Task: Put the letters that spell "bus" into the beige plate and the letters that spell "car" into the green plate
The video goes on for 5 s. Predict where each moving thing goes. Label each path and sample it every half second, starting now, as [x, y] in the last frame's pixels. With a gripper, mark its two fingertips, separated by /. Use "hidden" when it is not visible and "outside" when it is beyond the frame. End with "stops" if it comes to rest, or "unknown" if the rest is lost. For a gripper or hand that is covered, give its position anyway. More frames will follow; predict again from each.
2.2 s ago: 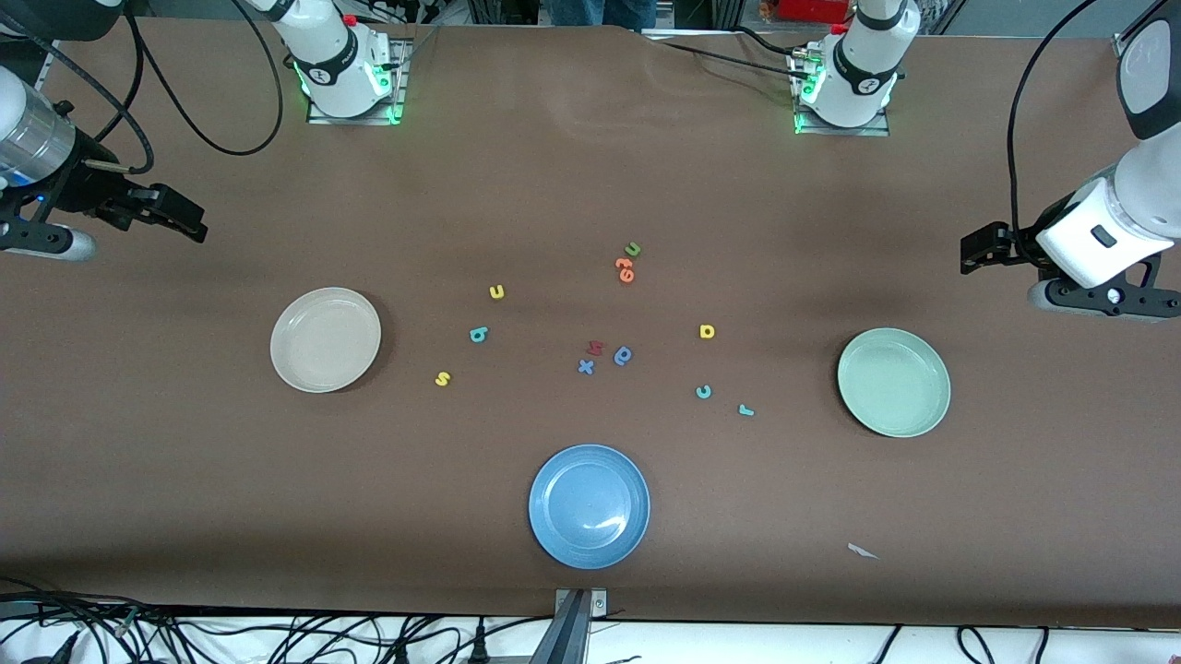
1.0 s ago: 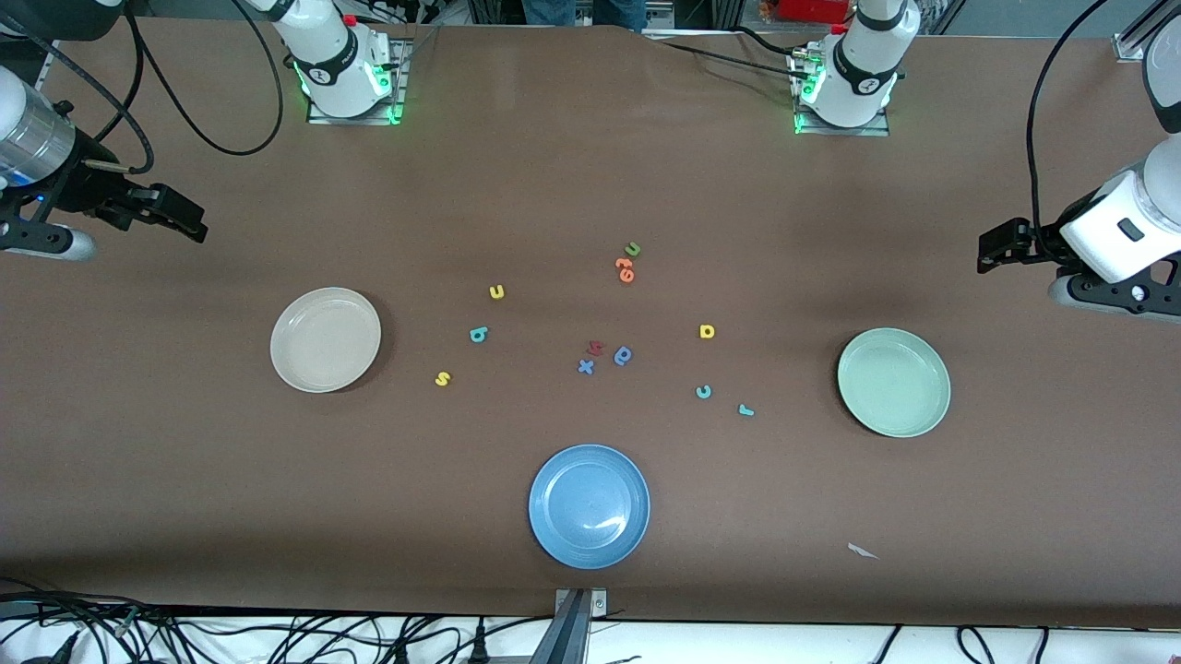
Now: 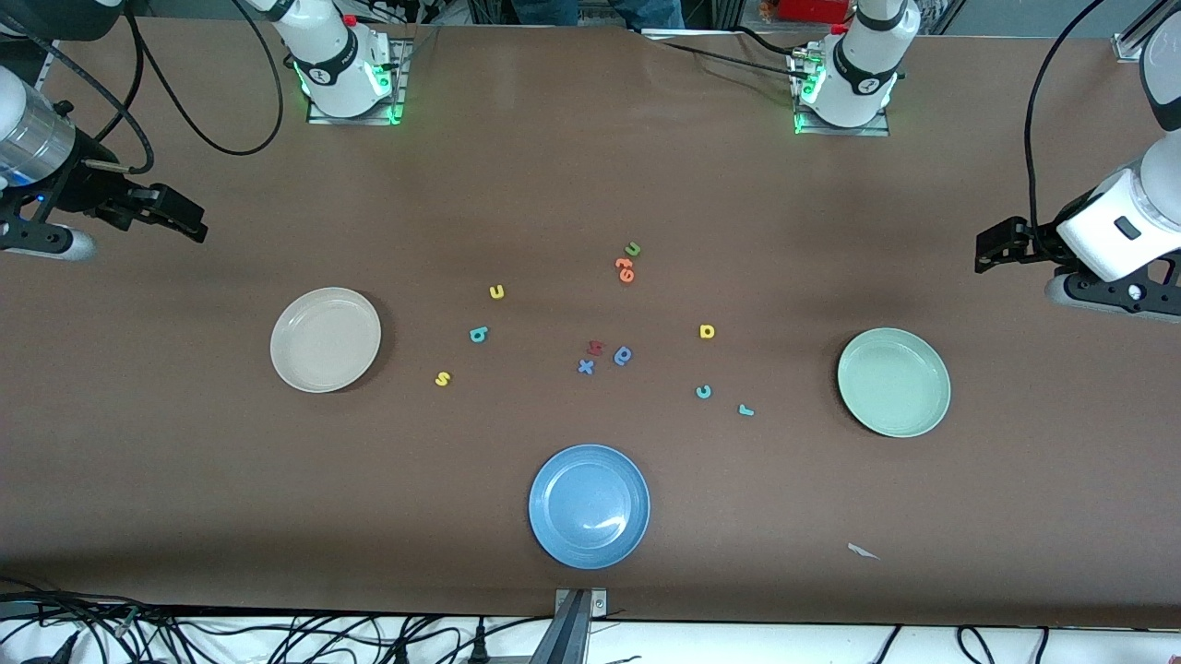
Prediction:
robot's right gripper: [134, 233]/[202, 243] [134, 233]/[202, 243] [134, 233]/[202, 243] [135, 233]/[202, 243] [135, 233]/[202, 243] [135, 233]/[202, 243] [135, 233]/[202, 243] [135, 233]/[202, 243] [135, 233]/[202, 243] [136, 233]/[204, 243] [161, 246]/[226, 254]

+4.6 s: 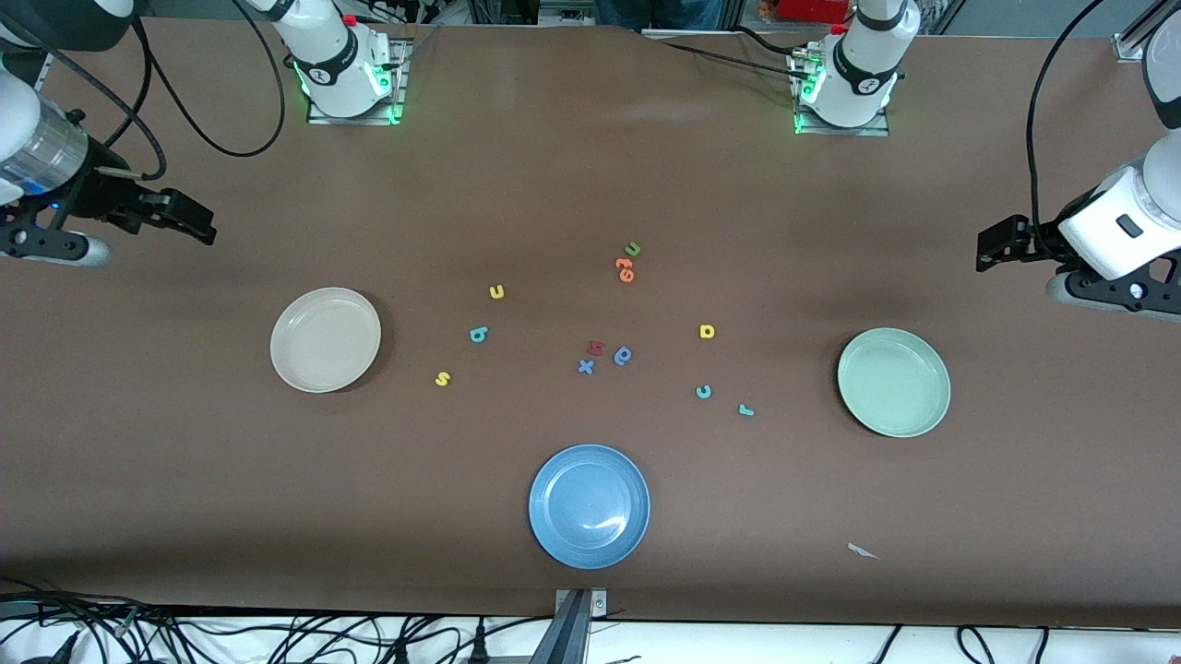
robot's left gripper: [981, 263]/[1055, 275] [933, 276]/[1002, 289] [814, 328]/[872, 340] [713, 343]/[764, 344] [693, 339]/[740, 333] [686, 336]/[727, 332] [688, 329]/[715, 327] [695, 329]/[712, 328] [703, 330]/[717, 329] [788, 348]/[804, 349] [881, 365]/[897, 368]
robot's right gripper: [144, 236]/[211, 245] [175, 250]/[240, 257] [293, 316]/[351, 324] [390, 366]/[427, 379] [416, 372]/[442, 385] [427, 375]/[452, 387] [441, 376]/[453, 381] [439, 381]/[450, 385] [379, 372]/[391, 376] [329, 344]/[342, 347] [319, 344]/[363, 353]

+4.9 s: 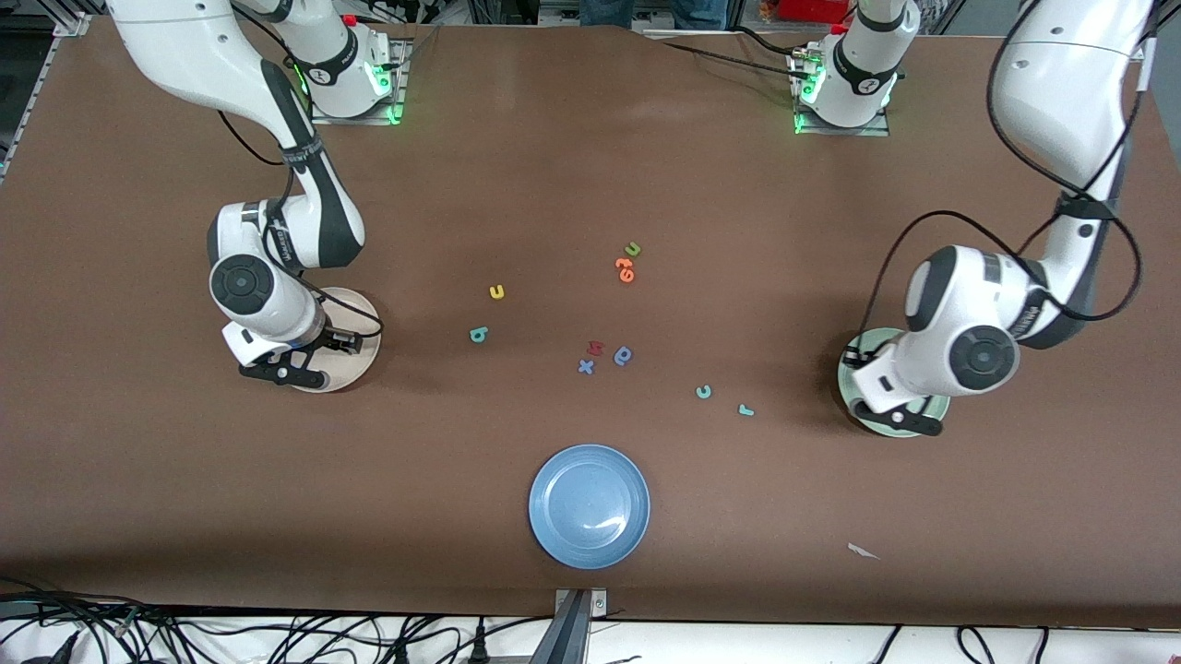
teal letter b: [478, 334] hidden hidden hidden hidden hidden hidden hidden hidden hidden [338, 314]
robot's left gripper: [859, 361]/[875, 364] [886, 367]/[909, 372] [846, 383]/[898, 388] [753, 395]/[799, 382] [736, 412]/[770, 381] [729, 415]/[754, 380] [734, 419]/[751, 389] [735, 417]/[747, 397] [740, 412]/[744, 404] [749, 410]/[755, 404] [838, 398]/[848, 396]
robot's right gripper: [314, 345]/[351, 351] [400, 328]/[433, 343] [456, 324]/[480, 347] [472, 322]/[492, 342] [477, 330]/[486, 339] [451, 336]/[461, 345] [345, 330]/[358, 336] [328, 311]/[342, 316] [325, 306]/[367, 323] [432, 293]/[463, 315] [477, 278]/[502, 301]

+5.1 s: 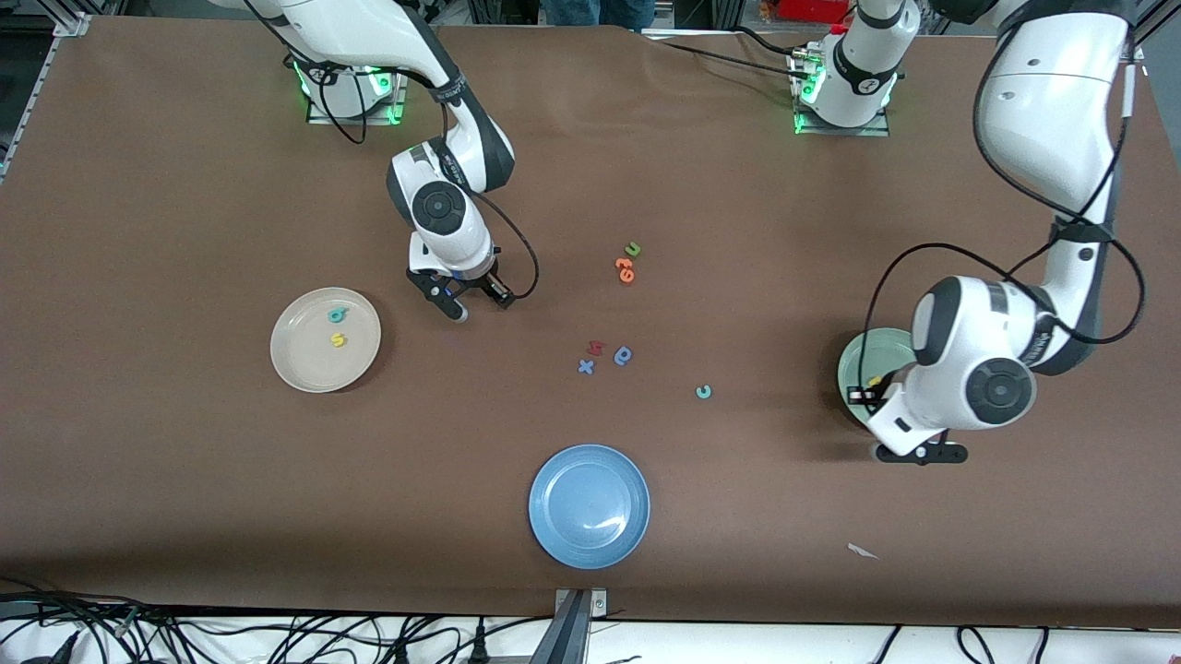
robot's left gripper: [864, 393]/[873, 393] [896, 386]/[906, 387] [881, 381]/[910, 384] [787, 375]/[838, 372] [711, 377]/[758, 367] [688, 390]/[734, 377] [686, 393]/[722, 381] [694, 391]/[712, 385] [699, 393]/[712, 388] [764, 402]/[778, 399] [857, 388]/[873, 389]
robot's right gripper: [478, 278]/[502, 301] [486, 283]/[505, 300] [487, 292]/[497, 301] [378, 304]/[392, 311] [291, 324]/[306, 328] [288, 335]/[321, 343] [279, 308]/[334, 317] [263, 326]/[325, 332] [240, 320]/[305, 323] [141, 272]/[209, 278] [150, 230]/[218, 236]

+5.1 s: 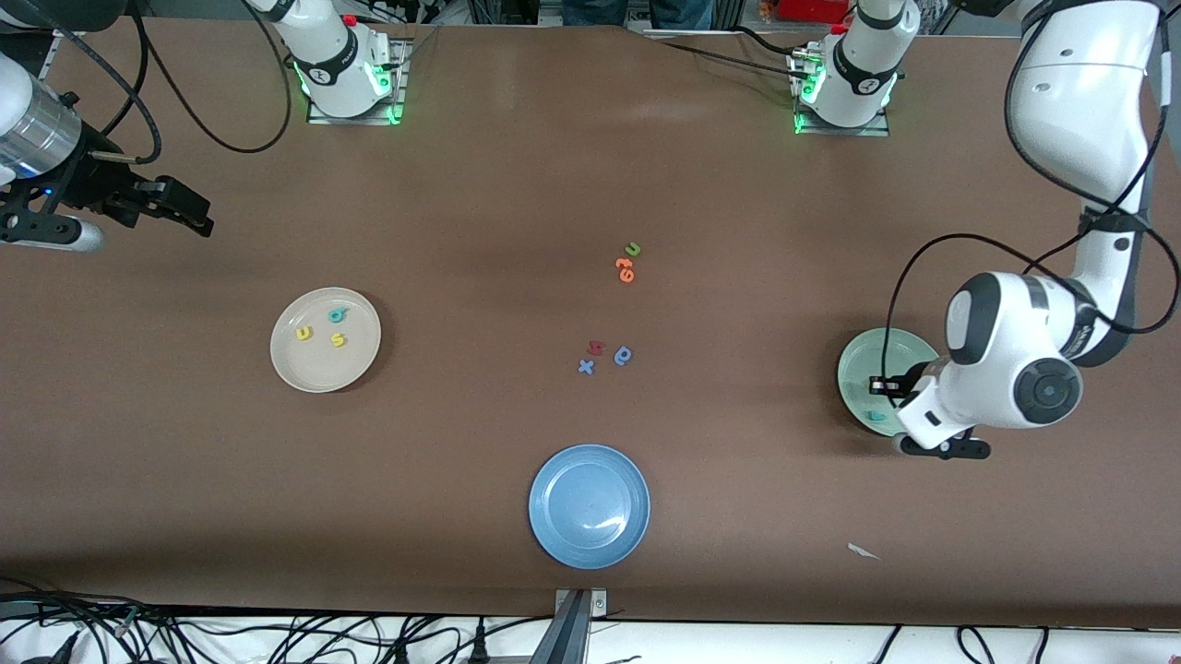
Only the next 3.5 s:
robot's left gripper: [878, 383]/[894, 384] [875, 377]/[895, 378] [889, 373]/[942, 374] [919, 364]/[977, 364] [986, 319]/[1055, 323] [988, 260]/[1064, 266] [999, 236]/[1079, 243] [1000, 239]/[1078, 245]

